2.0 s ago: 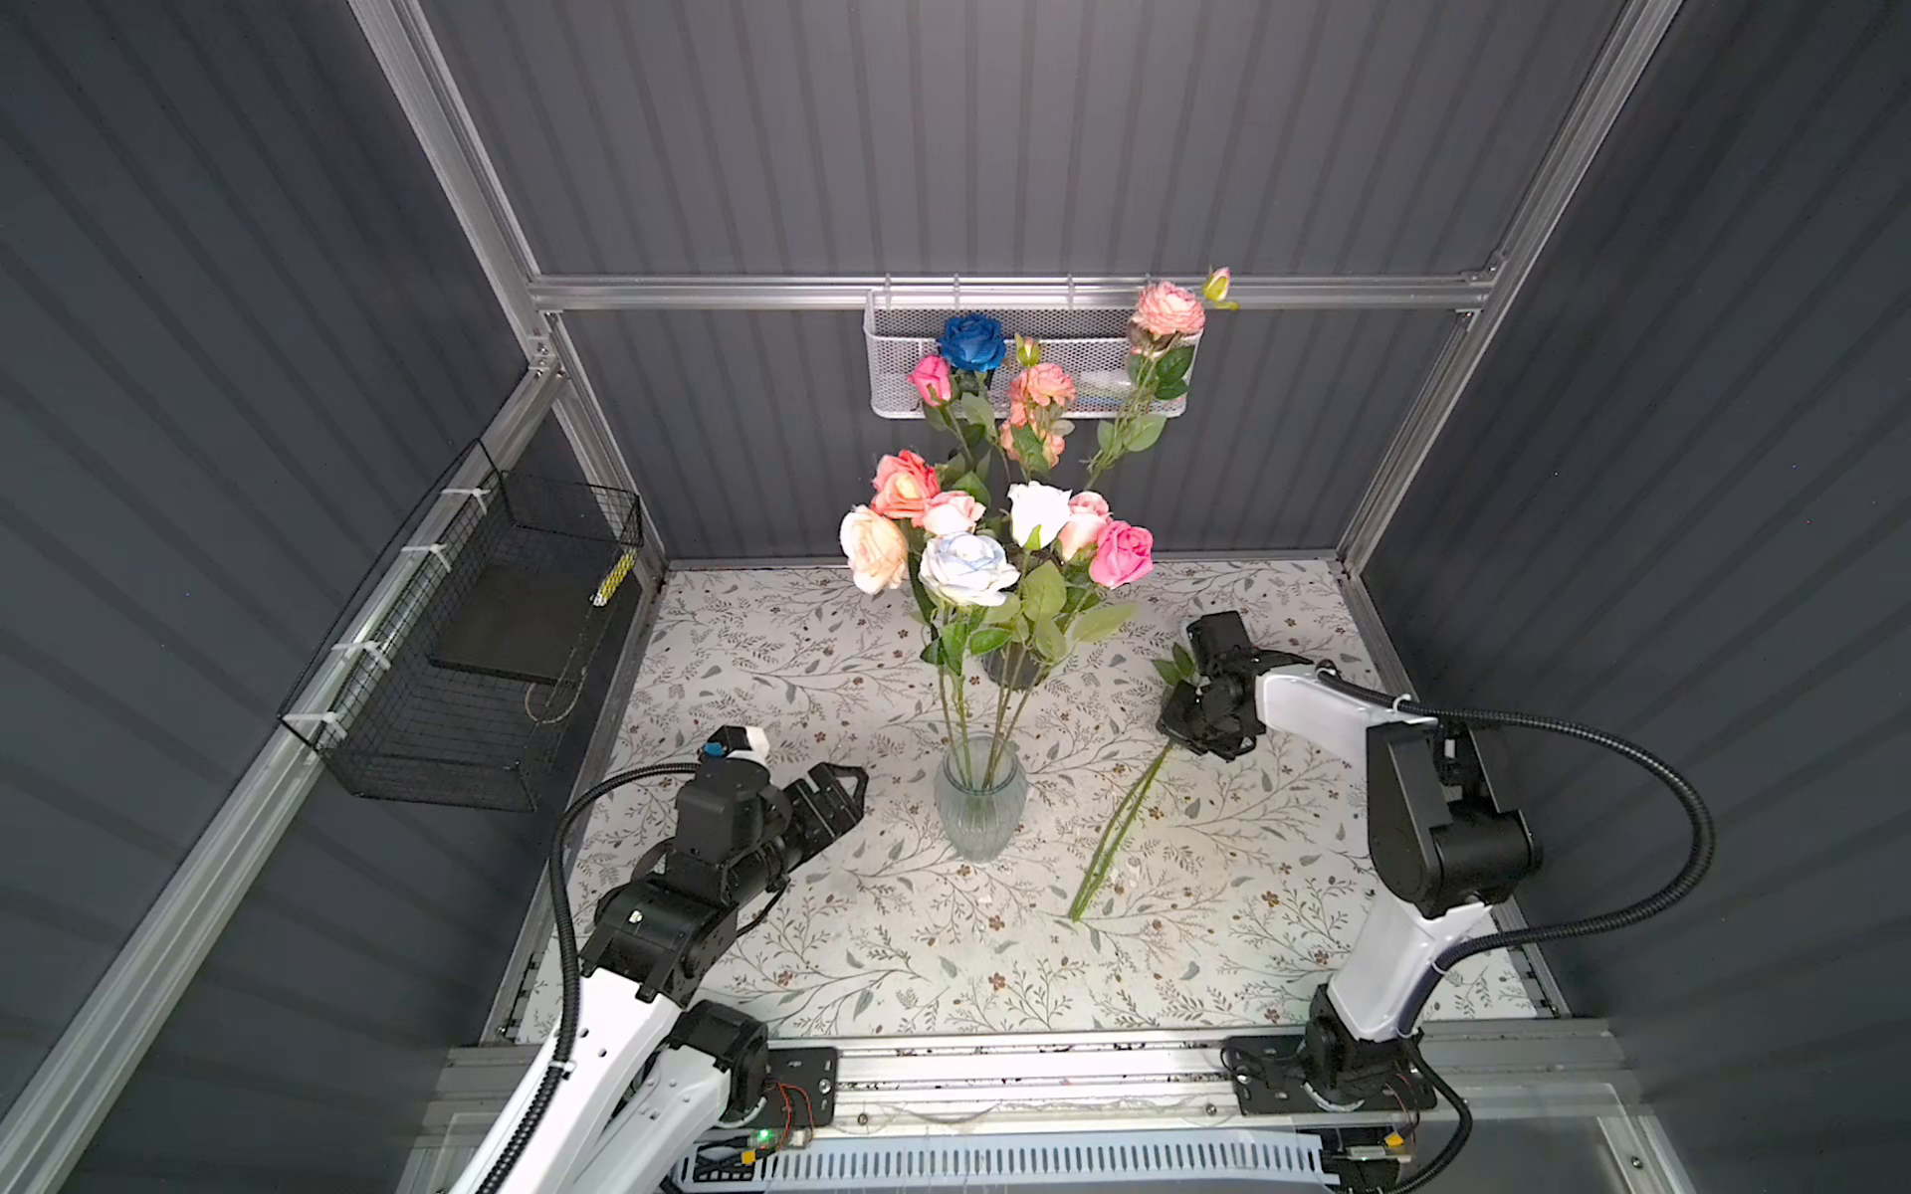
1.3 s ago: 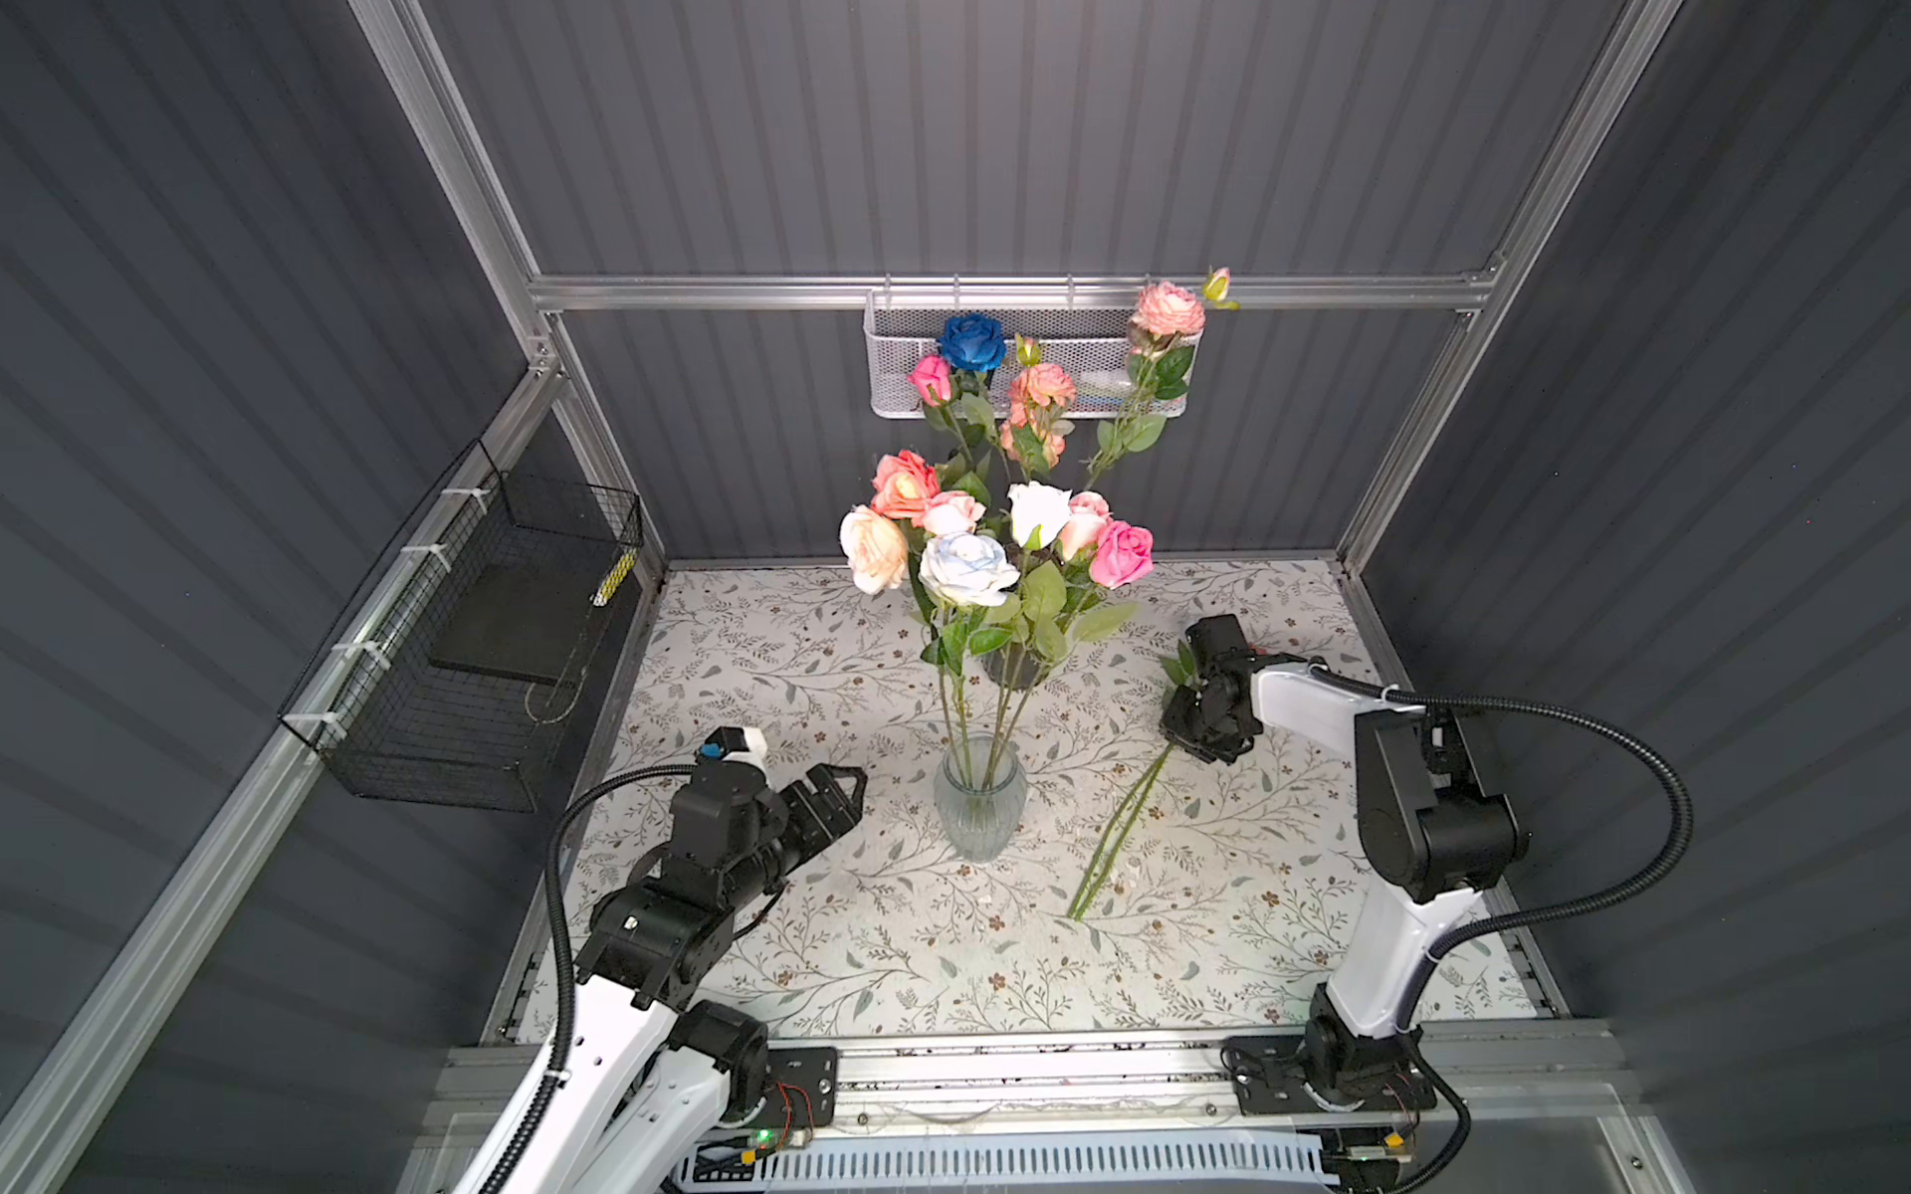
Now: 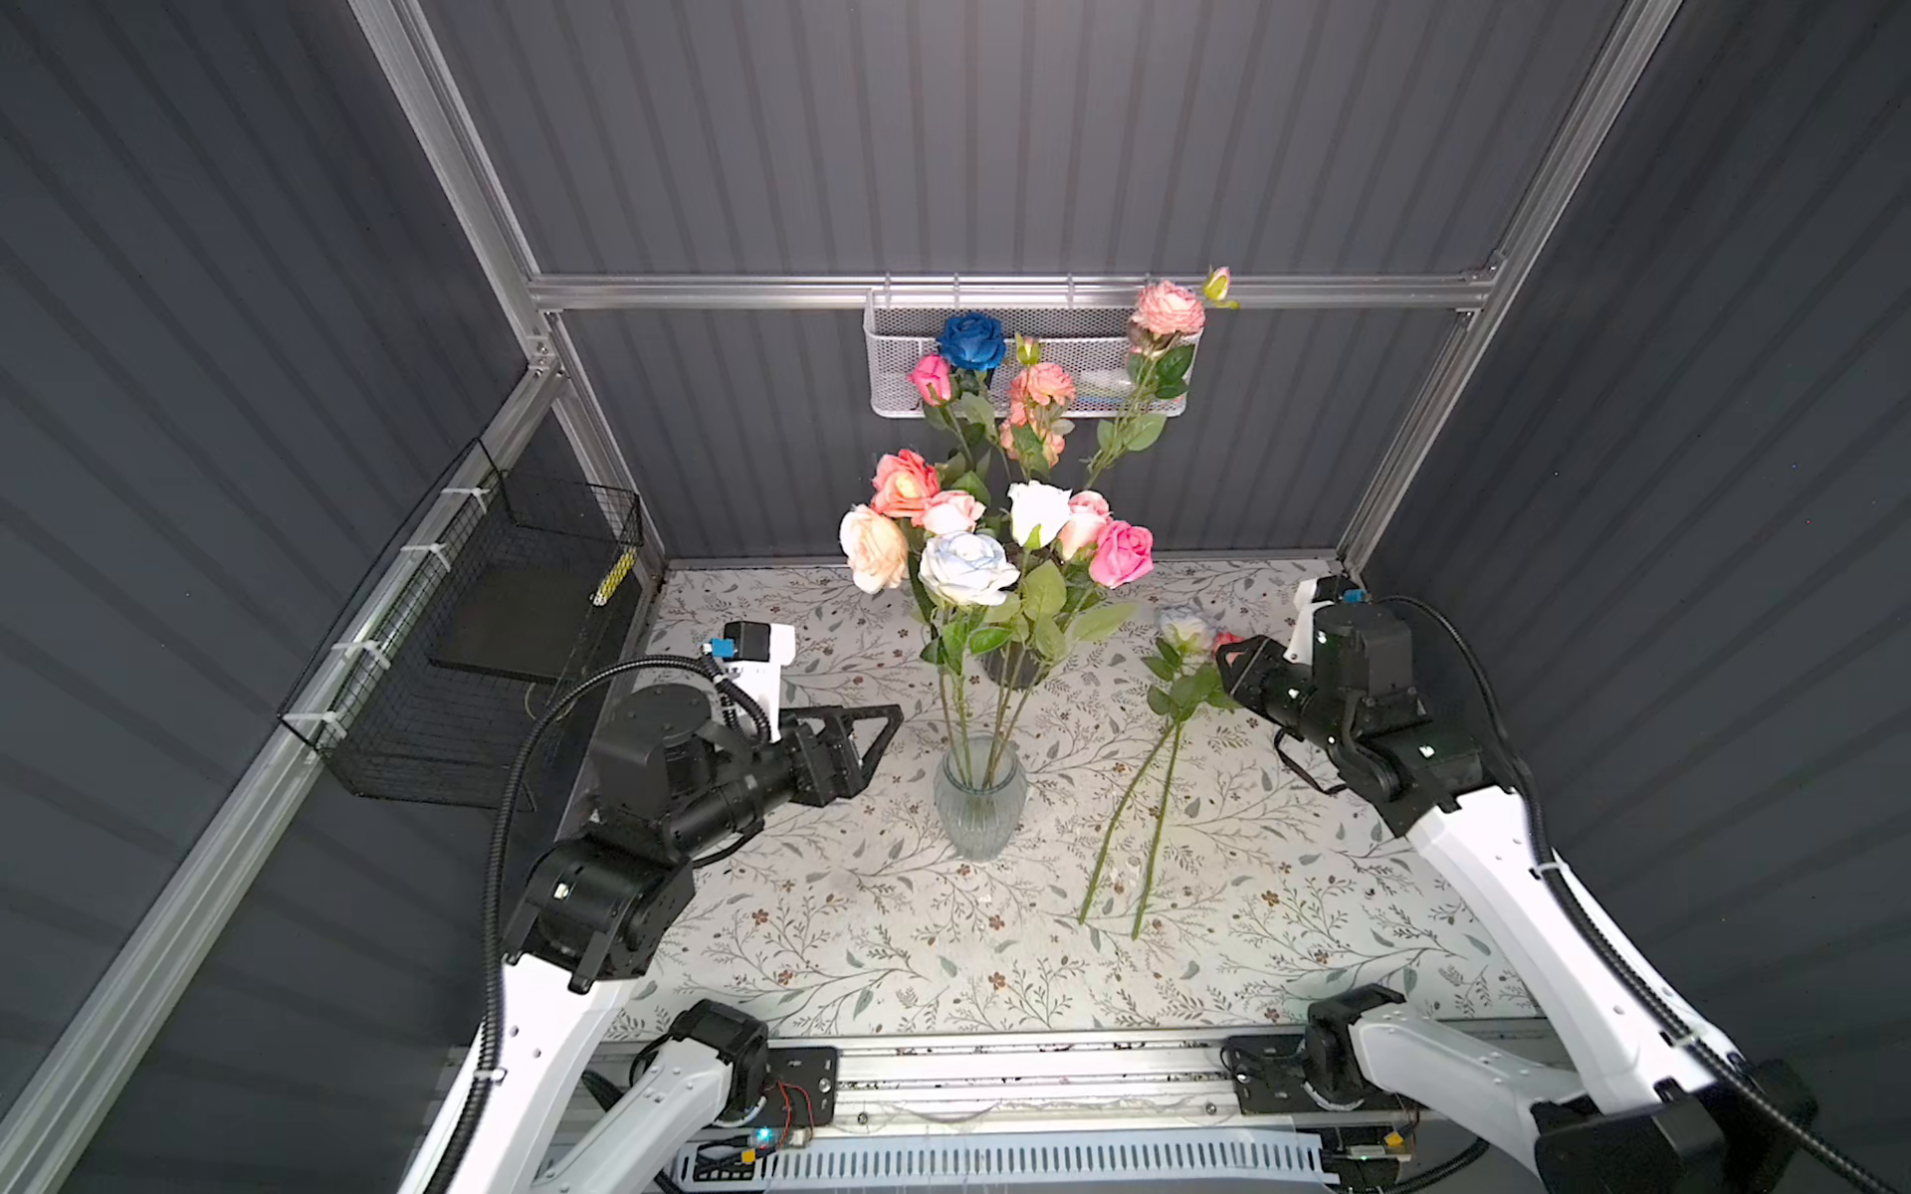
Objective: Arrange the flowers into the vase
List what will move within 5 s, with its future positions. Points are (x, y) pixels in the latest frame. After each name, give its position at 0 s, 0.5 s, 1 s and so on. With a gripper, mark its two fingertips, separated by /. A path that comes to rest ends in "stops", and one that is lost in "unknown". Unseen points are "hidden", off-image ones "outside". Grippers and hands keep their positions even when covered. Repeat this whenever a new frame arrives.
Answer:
coral pink rose: (1158, 758) (1158, 758) (1157, 759) (1171, 735) (1210, 668) (1252, 581) (1164, 544) (1077, 507) (1042, 500) (1022, 507) (994, 501)
robot's left gripper: (847, 713)/(900, 713) (869, 743)/(918, 741) (872, 753)/(921, 750) (873, 746)/(922, 743) (893, 705)/(935, 709) (870, 670)/(917, 696) (901, 664)/(942, 693) (1031, 655)/(1067, 698) (1002, 633)/(1036, 664) (1025, 636)/(1049, 657) (1023, 633)/(1026, 636)
robot's right gripper: (1218, 653)/(1232, 661) (1152, 723)/(1170, 732) (1152, 723)/(1161, 727) (1162, 718)/(1165, 719) (1211, 635)/(1214, 636) (1261, 581)/(1263, 582) (1142, 528)/(1144, 528) (1013, 536)/(1016, 535) (1021, 546)/(1024, 545) (1022, 558)/(1025, 557) (1013, 578)/(1046, 563)

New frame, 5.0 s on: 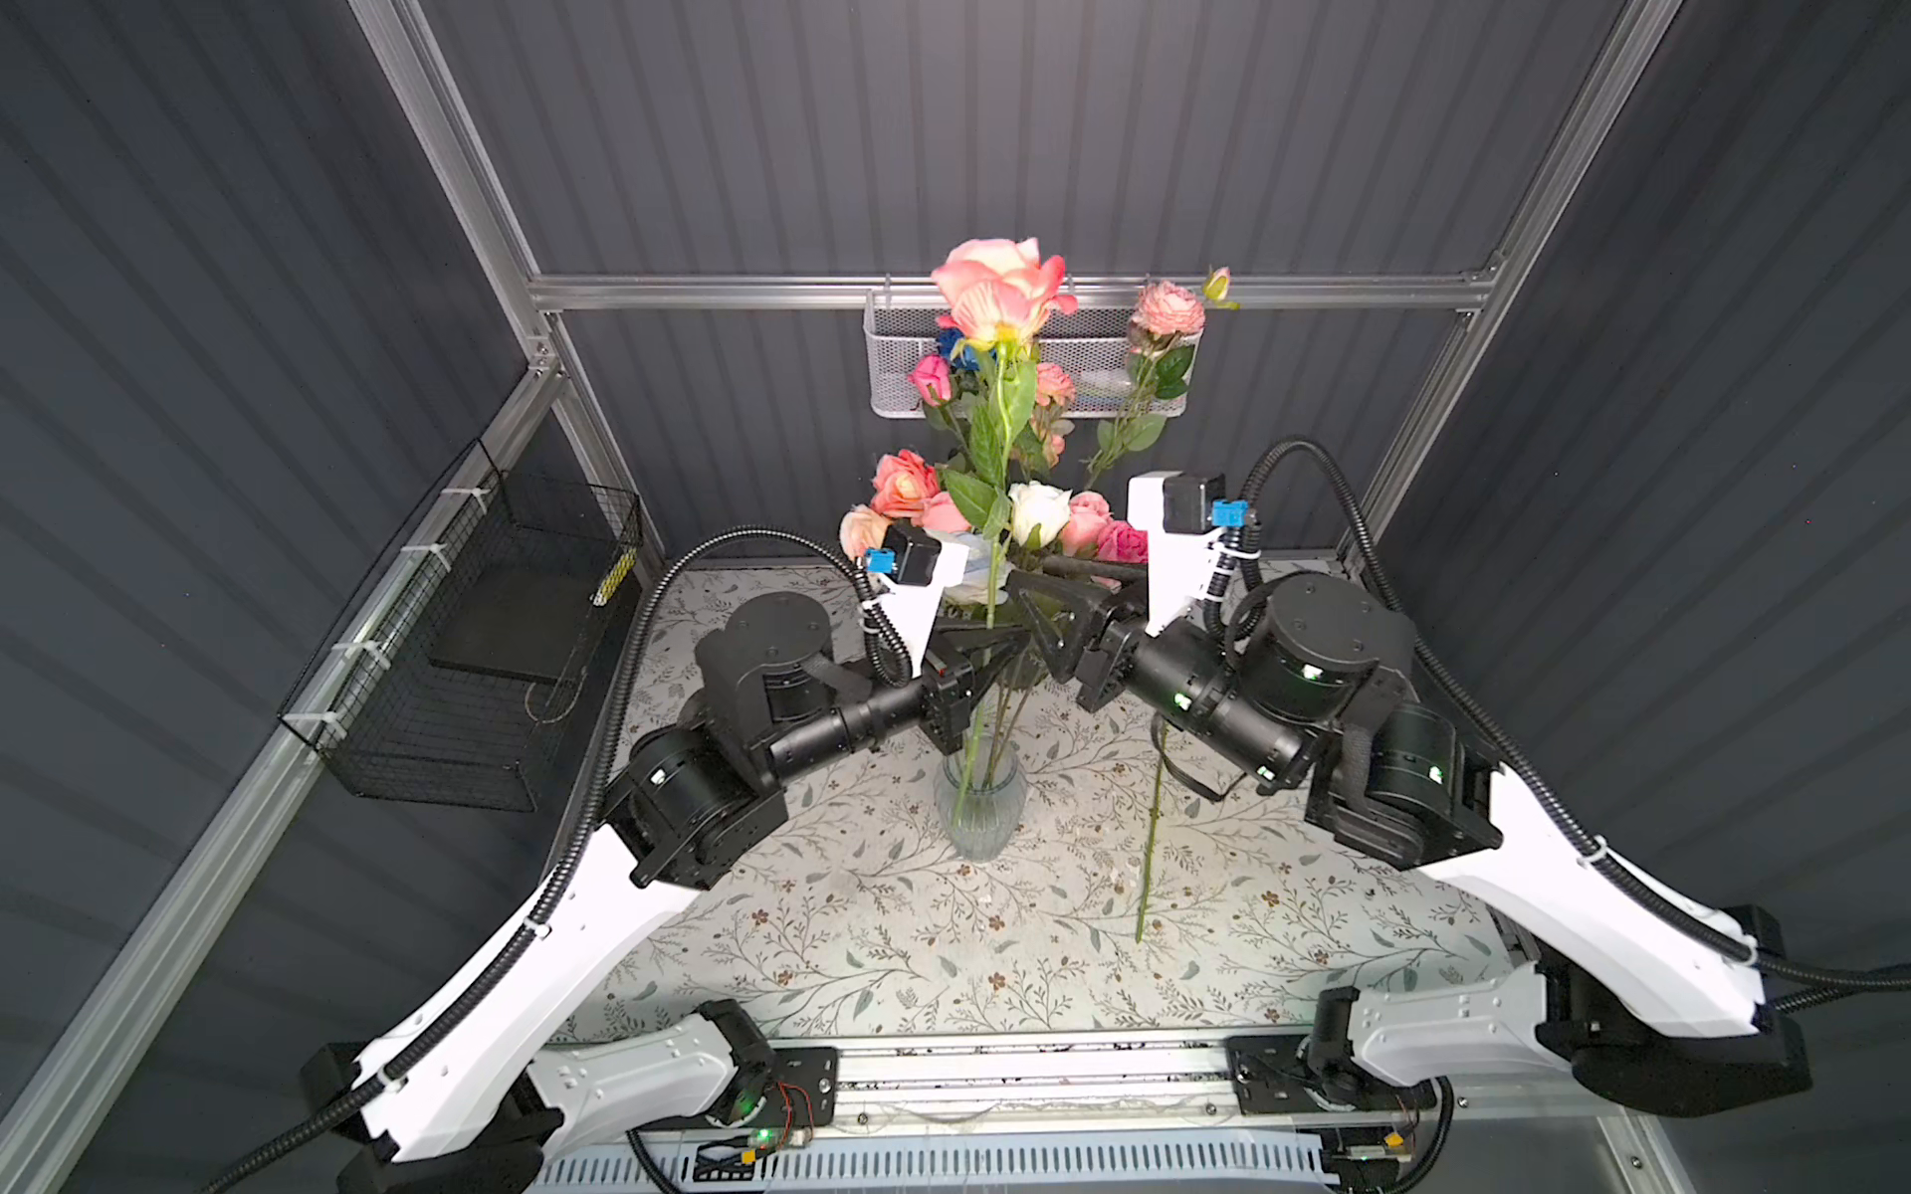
coral pink rose: (994, 501) (988, 487) (1009, 558) (1021, 639) stops
white rose: (1158, 764) (1158, 764) (1158, 764) (1158, 764) (1158, 764) (1158, 764) (1158, 764) (1158, 764) (1168, 754) (1181, 742) (1214, 701)
robot's left gripper: (1023, 633)/(1026, 636) (1030, 601)/(1034, 603) (1035, 652)/(1039, 654) (1005, 663)/(1030, 678) (978, 660)/(1024, 687) (846, 700)/(905, 722) (789, 809)/(851, 796) (790, 805)/(859, 791) (787, 805)/(856, 790) (792, 796)/(861, 781) (845, 776)/(897, 774)
robot's right gripper: (1013, 578)/(1046, 563) (1208, 596)/(1249, 587) (1240, 629)/(1286, 624) (1246, 644)/(1295, 642) (1243, 642)/(1294, 641) (1212, 649)/(1263, 662) (1152, 702)/(1185, 711) (1154, 710)/(1170, 714) (1158, 717)/(1161, 718) (1185, 694)/(1187, 695) (1216, 667)/(1219, 667)

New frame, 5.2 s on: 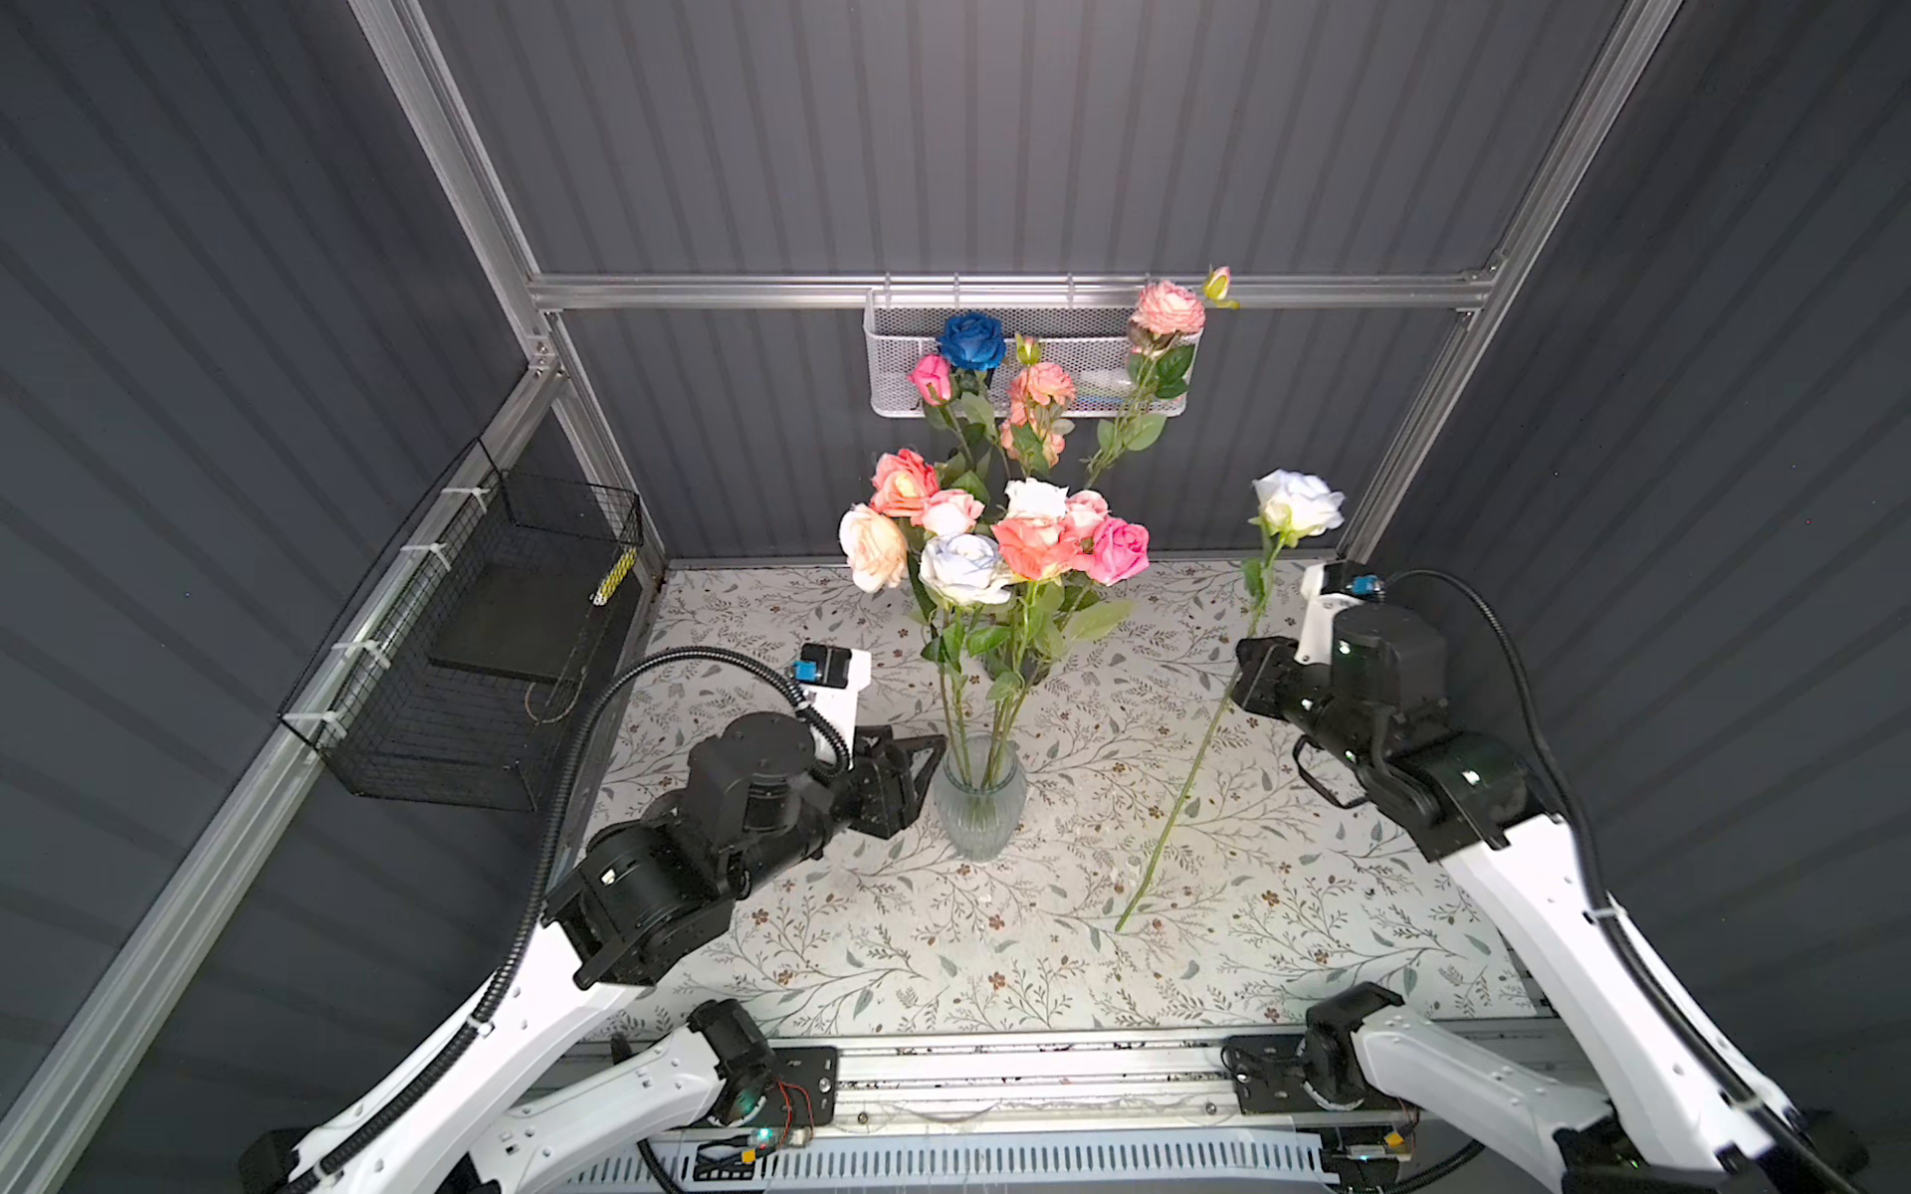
white rose: (1233, 678) (1281, 606) (1272, 610) (1271, 610) (1240, 559) (1150, 487) (1082, 543) (1012, 558) (969, 562) (941, 570) (972, 598)
robot's left gripper: (894, 736)/(943, 746) (1082, 709)/(1117, 752) (1173, 697)/(1225, 756) (1218, 713)/(1227, 721) (1213, 688)/(1216, 691) (1091, 613)/(1095, 616) (1044, 652)/(1048, 655) (1007, 631)/(1011, 633) (960, 618)/(964, 619) (970, 631)/(974, 632) (975, 671)/(978, 672)
robot's right gripper: (1241, 648)/(1244, 648) (1269, 601)/(1270, 601) (1233, 617)/(1235, 616) (1228, 636)/(1230, 635) (1233, 667)/(1260, 643) (1253, 680)/(1294, 661) (1240, 674)/(1288, 658) (1228, 668)/(1276, 652) (1221, 668)/(1269, 652) (1220, 668)/(1268, 653) (1199, 665)/(1251, 650)

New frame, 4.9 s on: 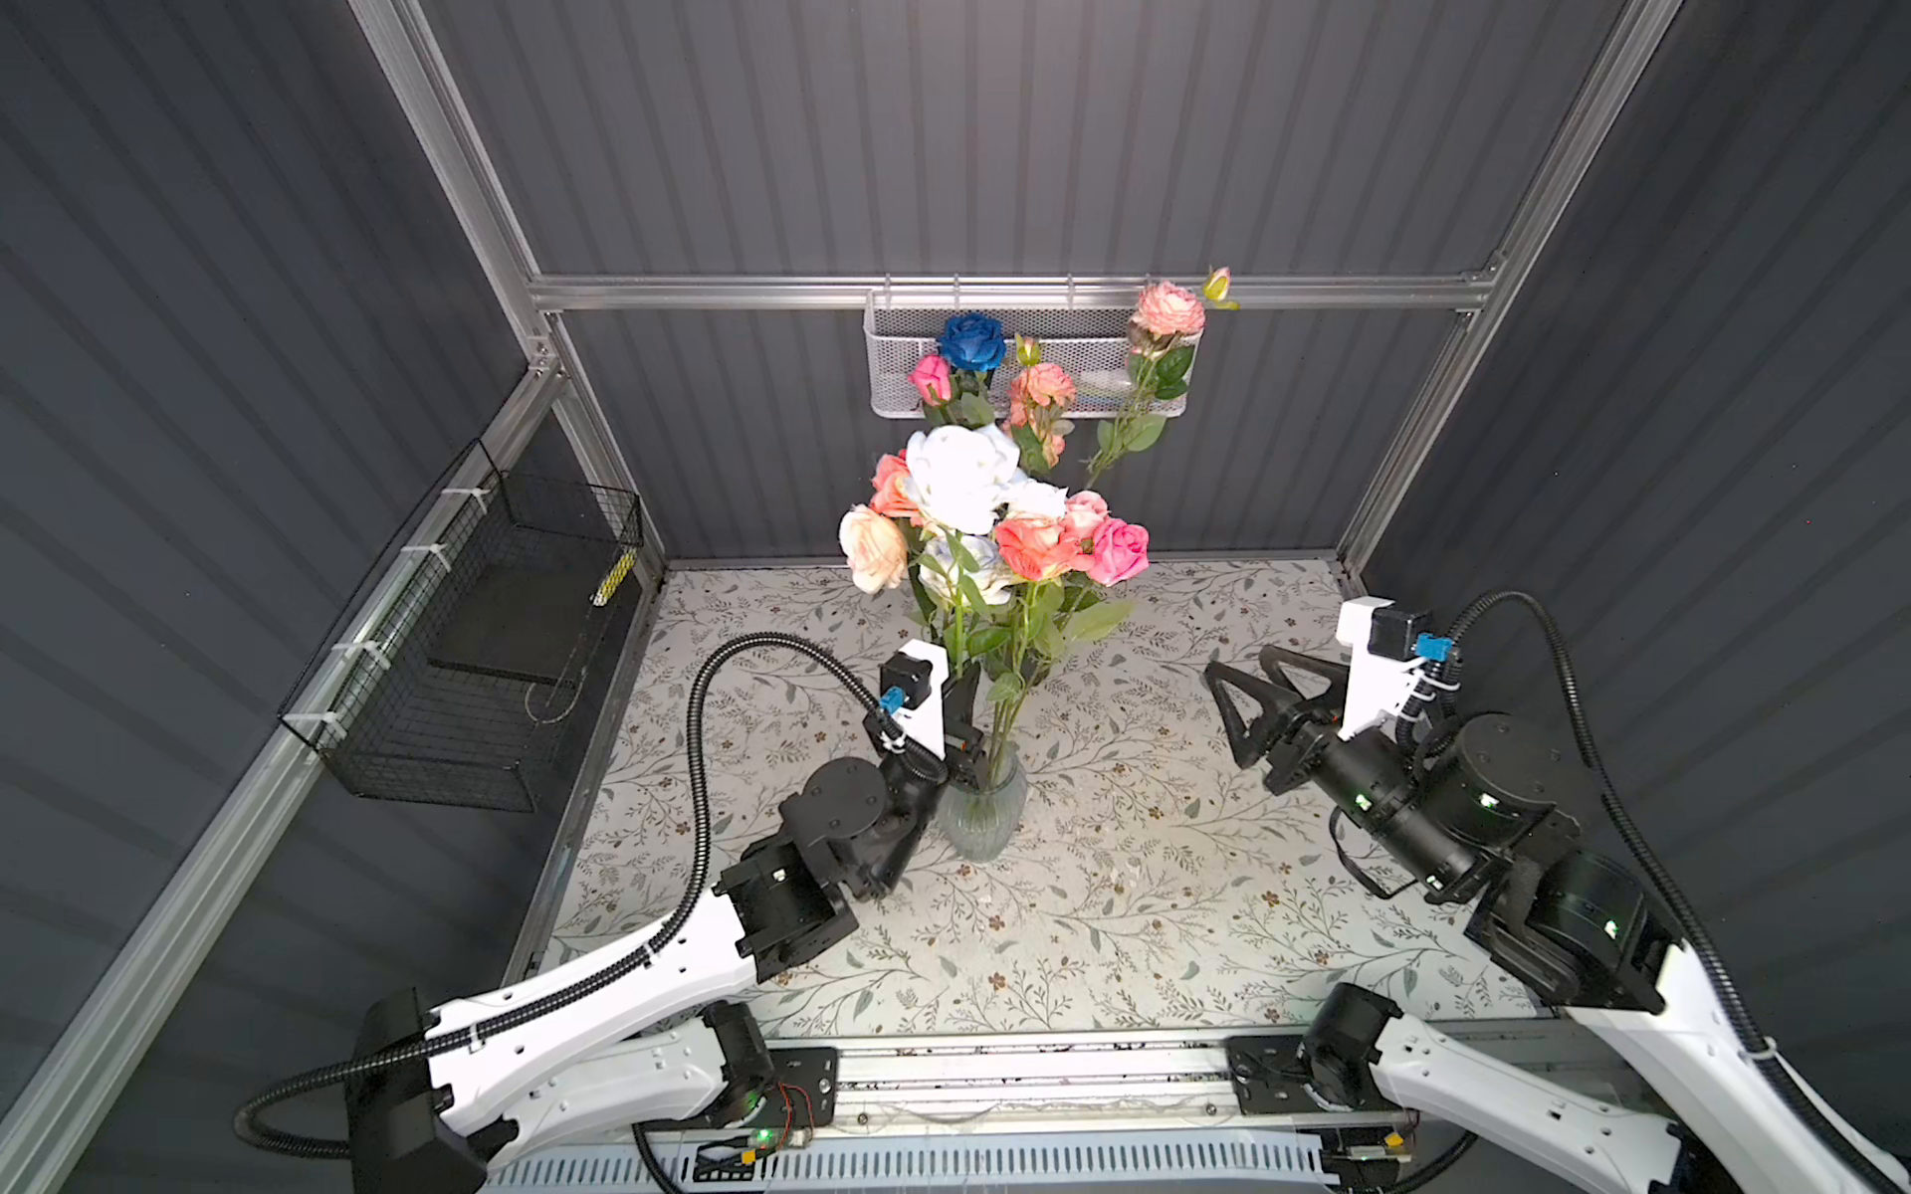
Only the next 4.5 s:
white rose: (964, 591) (1004, 667) (1003, 706) (1023, 710) (1051, 710) stops
robot's left gripper: (975, 666)/(979, 667) (990, 682)/(1022, 696) (941, 691)/(1001, 717) (924, 704)/(1010, 749) (848, 710)/(941, 753) (773, 716)/(868, 732) (710, 731)/(791, 726) (732, 741)/(805, 734) (736, 720)/(807, 712) (737, 726)/(808, 718)
robot's right gripper: (1208, 666)/(1257, 651) (1189, 666)/(1241, 650) (1194, 667)/(1247, 651) (1201, 662)/(1255, 647) (1204, 667)/(1288, 651) (1255, 674)/(1356, 672) (1236, 716)/(1316, 712) (1220, 718)/(1295, 713) (1240, 699)/(1313, 703) (1247, 700)/(1319, 708)

